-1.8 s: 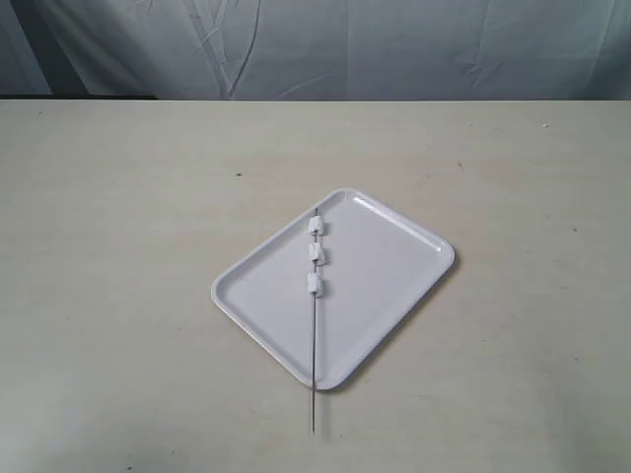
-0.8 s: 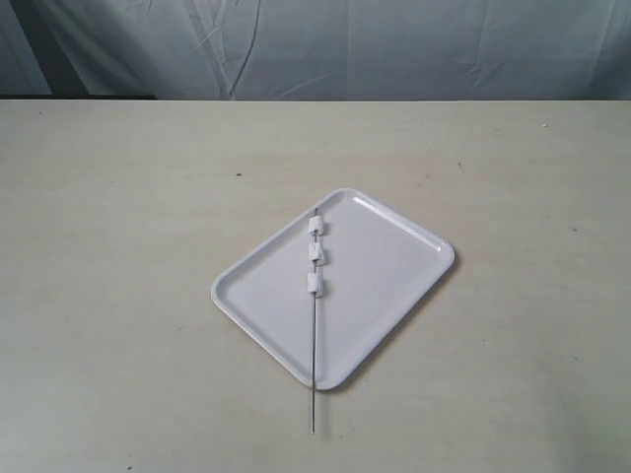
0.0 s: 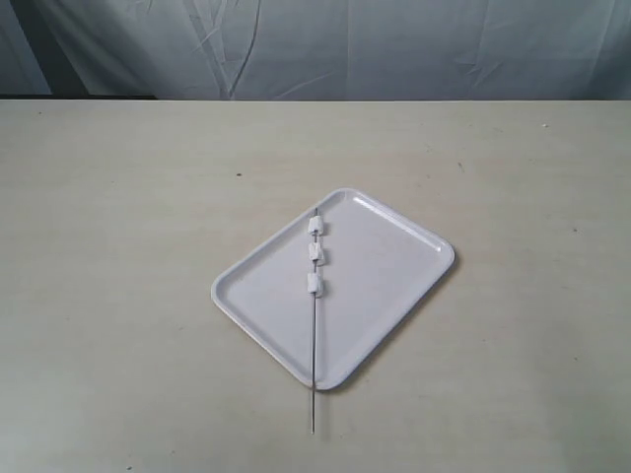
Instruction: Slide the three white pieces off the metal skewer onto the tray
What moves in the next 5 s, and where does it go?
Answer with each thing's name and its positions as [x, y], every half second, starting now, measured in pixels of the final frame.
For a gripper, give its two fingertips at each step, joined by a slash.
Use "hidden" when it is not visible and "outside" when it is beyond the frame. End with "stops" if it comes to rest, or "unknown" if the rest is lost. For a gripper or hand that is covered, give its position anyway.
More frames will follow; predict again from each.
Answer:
metal skewer: [314, 320] [314, 320] [314, 320] [314, 320] [314, 320] [314, 320] [314, 320] [314, 320] [314, 320] [323, 316] [335, 311]
white marshmallow piece: [315, 226] [315, 226] [315, 226] [315, 226] [315, 226] [315, 226] hidden hidden hidden hidden [368, 221]
white marshmallow piece: [317, 253] [317, 253] [317, 253] [317, 253] [317, 253] [317, 253] hidden hidden hidden hidden [359, 248]
robot's left gripper: outside [86, 236]/[87, 236] [150, 274]/[154, 272] [202, 314]/[223, 311] [207, 306]/[230, 303] [239, 311]/[264, 308] [301, 314]/[310, 313] [370, 327]/[370, 327] [285, 299]/[328, 306] [293, 349]/[337, 355] [322, 351]/[324, 351]
robot's right gripper: outside outside outside outside outside [544, 287]/[580, 298] [535, 273]/[569, 283] [538, 262]/[572, 272] stops

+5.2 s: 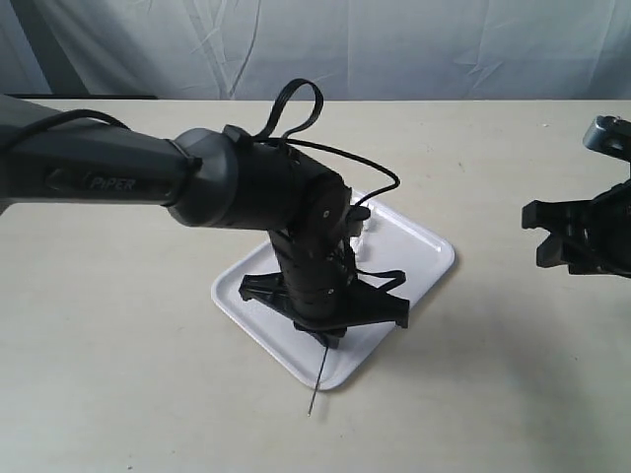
metal skewer: [339, 308] [290, 300] [241, 291] [245, 312] [262, 341] [270, 343] [277, 345] [282, 346] [278, 372] [274, 382] [277, 352]
white marshmallow piece: [368, 221] [334, 195] [301, 169] [291, 190] [288, 224] hidden hidden hidden hidden hidden [307, 296]
white marshmallow piece: [359, 248] [322, 224] [285, 199] [278, 224] [278, 261] [288, 263] [299, 266] [306, 268] [305, 293] [302, 303] [301, 272]
white marshmallow piece: hidden hidden [257, 237] [263, 269] [270, 307] [278, 310] [286, 314] [292, 316] [288, 343] [285, 352] [288, 317]
robot's left gripper: [330, 345]/[332, 346] [245, 272]/[247, 273] [226, 294]/[228, 294] [287, 363]/[288, 362] [269, 400]/[271, 400] [271, 420]/[272, 419] [283, 414]/[284, 414] [284, 414]/[285, 413] [285, 415]/[286, 415] outside [281, 400]/[282, 399]
robot's right gripper: [539, 259]/[573, 268] [539, 258]/[573, 267] [451, 237]/[477, 249] [398, 194]/[418, 210] [319, 237]/[339, 250] [305, 231]/[332, 246] [297, 231]/[319, 246] [302, 234]/[317, 244] [309, 234]/[323, 243] [332, 214]/[348, 220] [305, 227]/[328, 241]

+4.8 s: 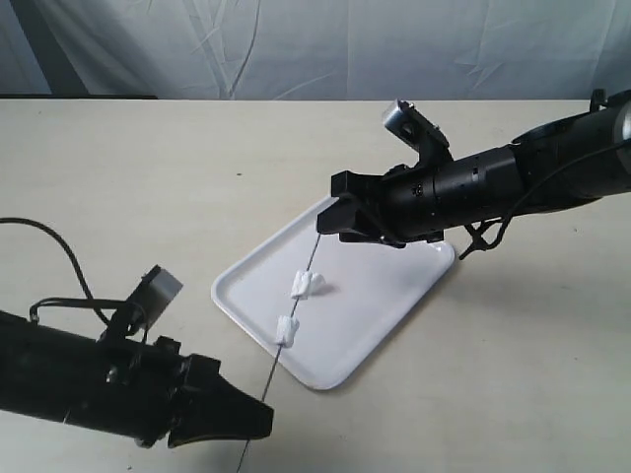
metal skewer: [275, 363] [280, 337] [283, 333] [277, 371] [271, 399] [278, 357] [286, 313] [288, 299] [293, 299] [290, 305] [289, 307]
white marshmallow piece: [314, 284] [298, 314] stops
white marshmallow piece: [301, 285] [302, 253] hidden hidden [312, 265] [292, 257] [279, 252] stops
white marshmallow piece: [286, 331] [291, 296] [296, 286] [289, 327] [282, 361] [288, 315] [293, 271] [293, 264] stops
robot's left gripper: [275, 431]/[276, 430] [286, 382]/[287, 382] [291, 371]/[292, 370] [292, 383]/[294, 382] outside [291, 381]/[292, 380] [295, 348]/[296, 347] [298, 329]/[300, 329] [304, 331]/[306, 330] [301, 338]/[303, 337] [300, 338]/[301, 338]
robot's right gripper: [316, 225]/[340, 235] [294, 235]/[317, 249] [294, 244]/[316, 256] [300, 248]/[313, 254] [323, 241]/[338, 247] [297, 248]/[323, 260] [279, 255]/[303, 268] [275, 262]/[299, 275] [279, 262]/[299, 273] stops

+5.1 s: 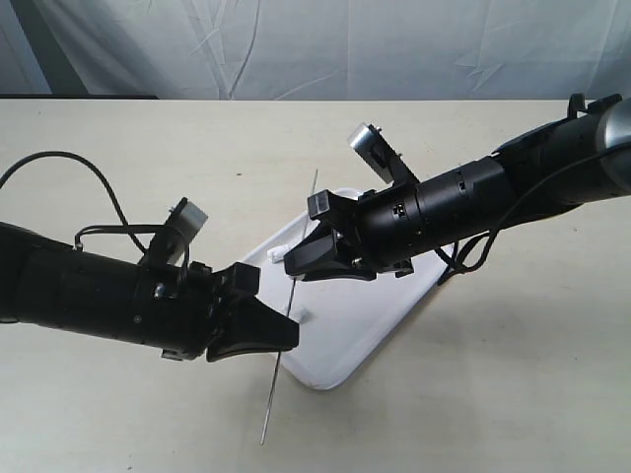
metal skewer: [289, 306] [286, 402] [296, 396] [308, 366] [319, 338] [328, 326] [331, 318] stops
white marshmallow piece: [297, 266] hidden hidden hidden [341, 269] [353, 277] [360, 279] stops
robot's left gripper: [301, 339]/[303, 338] outside outside [308, 384]/[309, 384] [333, 353]/[335, 352] [326, 352]/[350, 343] [262, 229]/[262, 229] outside outside outside outside
robot's right gripper: [282, 264]/[297, 272] [302, 244]/[317, 249] [334, 243]/[350, 245] [325, 250]/[355, 253] [317, 229]/[347, 229] [319, 194]/[352, 193] [352, 167]/[387, 156] [506, 76]/[532, 67] outside outside outside

